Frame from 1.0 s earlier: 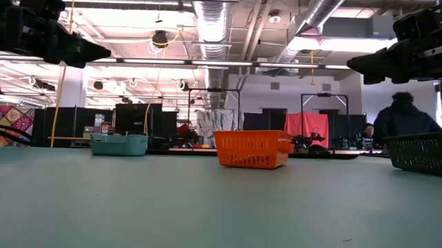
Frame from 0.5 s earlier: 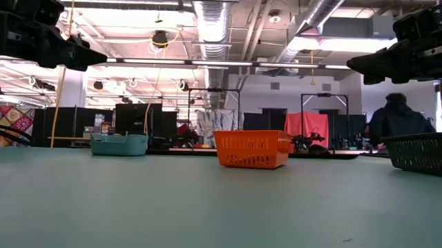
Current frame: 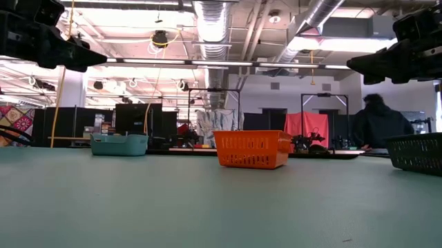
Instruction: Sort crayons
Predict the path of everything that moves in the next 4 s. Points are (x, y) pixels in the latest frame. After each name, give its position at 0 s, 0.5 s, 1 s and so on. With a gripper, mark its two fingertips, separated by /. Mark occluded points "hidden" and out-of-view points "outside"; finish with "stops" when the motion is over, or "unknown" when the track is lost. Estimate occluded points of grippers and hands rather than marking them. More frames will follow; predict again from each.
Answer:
robot's left gripper: (105, 57)/(99, 56) (99, 81)/(91, 80) (94, 91)/(86, 91) stops

